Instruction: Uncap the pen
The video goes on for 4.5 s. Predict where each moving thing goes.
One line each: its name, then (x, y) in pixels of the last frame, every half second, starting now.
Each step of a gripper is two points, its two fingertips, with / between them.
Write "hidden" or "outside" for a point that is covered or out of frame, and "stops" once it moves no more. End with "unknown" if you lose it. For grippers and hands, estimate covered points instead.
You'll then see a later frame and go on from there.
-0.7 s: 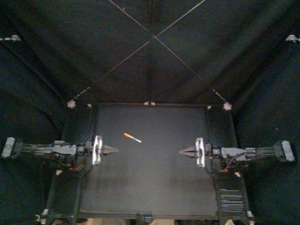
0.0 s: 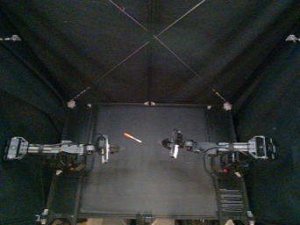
white pen with orange cap: (133, 138) (133, 138) (133, 138) (133, 137) (136, 139) (135, 146) (132, 148) stops
robot's left gripper: (122, 149)/(122, 149) (122, 142)/(123, 148) (122, 140)/(123, 150) (122, 140)/(123, 150) (122, 140)/(123, 150) (123, 142)/(123, 153) (125, 143)/(125, 155) (125, 143)/(125, 155) (124, 143)/(125, 155) (124, 145)/(125, 151)
robot's right gripper: (163, 147)/(163, 147) (146, 146)/(148, 141) (139, 146)/(143, 137) (140, 145)/(143, 137) (143, 144)/(143, 141) (144, 152)/(144, 149) (142, 154)/(142, 152) stops

